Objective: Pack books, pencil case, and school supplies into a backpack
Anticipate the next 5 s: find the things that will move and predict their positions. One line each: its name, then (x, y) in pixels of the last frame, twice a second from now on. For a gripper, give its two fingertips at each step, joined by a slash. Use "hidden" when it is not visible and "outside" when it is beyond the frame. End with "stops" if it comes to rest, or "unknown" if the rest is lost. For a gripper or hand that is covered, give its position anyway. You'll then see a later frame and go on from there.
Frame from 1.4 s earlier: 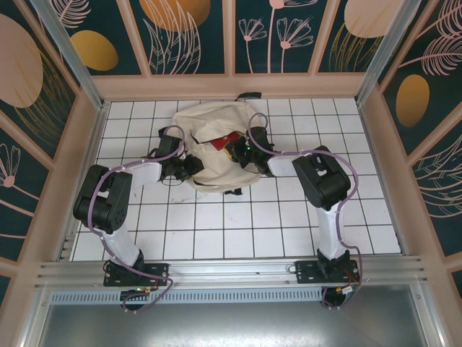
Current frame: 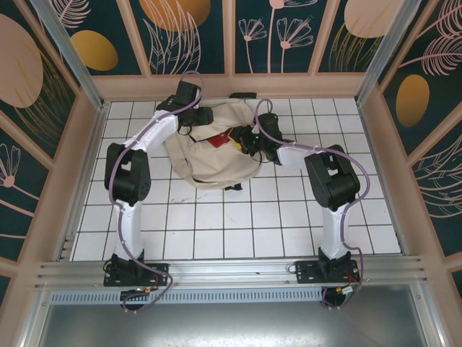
red pencil case: (222, 137) (222, 137) (222, 137) (218, 137) (217, 136) (216, 136) (213, 137) hidden hidden hidden hidden
robot's left gripper: (188, 117)/(202, 115) (196, 119)/(203, 117) (199, 119)/(199, 119) (197, 116)/(197, 115) (197, 118)/(198, 118) (198, 120)/(198, 120) (187, 118)/(199, 113) (139, 154)/(151, 140) (140, 163)/(152, 148) (139, 167)/(151, 151) (152, 162)/(161, 151)
robot's right gripper: (229, 134)/(234, 139) (225, 135)/(229, 140) (225, 138)/(228, 141) (224, 138)/(224, 138) (219, 134)/(219, 134) (213, 131)/(214, 132) (218, 131)/(223, 135) (186, 131)/(199, 126) (185, 144)/(194, 134) (187, 144)/(195, 133) (185, 140)/(195, 130)

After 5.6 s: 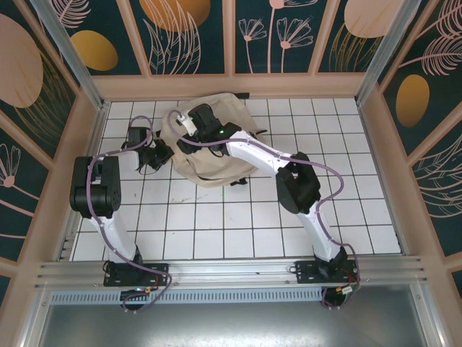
beige backpack: (212, 140) (212, 145) (211, 147) (210, 147) (210, 147) (210, 148) (209, 150) (209, 150) (209, 150) (216, 149) (228, 148)
robot's left gripper: (168, 154)/(168, 154) (168, 161)/(168, 161) (168, 162)/(168, 162) (168, 163)/(168, 163) (168, 163)/(168, 163) (165, 168)/(165, 168) (164, 171)/(164, 171) (160, 172)/(160, 172) (158, 173)/(158, 173) (163, 161)/(163, 161) (164, 148)/(173, 141)
robot's right gripper: (182, 141)/(192, 131) (182, 148)/(193, 137) (186, 158)/(193, 147) (192, 149)/(195, 144) (188, 156)/(193, 148) (197, 145)/(197, 145) (203, 136)/(203, 136) (217, 129)/(217, 128) (240, 119)/(240, 119) (252, 124)/(252, 124) (265, 127)/(273, 129)

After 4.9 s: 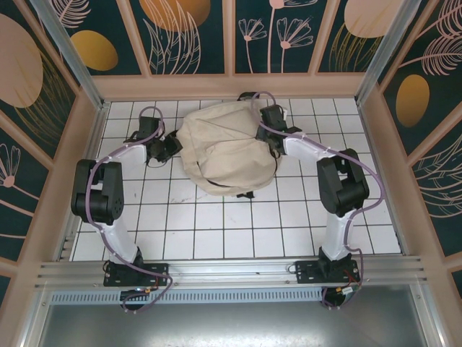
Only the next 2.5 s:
robot's left gripper: (170, 149)/(174, 147) (118, 130)/(140, 113) (96, 167)/(117, 149) (106, 172)/(129, 159) (109, 167)/(134, 155) (110, 166)/(134, 155)
robot's right gripper: (269, 129)/(269, 129) (290, 96)/(317, 104) (345, 146)/(367, 162) (324, 152)/(349, 160) (319, 154)/(345, 160) (319, 155)/(344, 161)

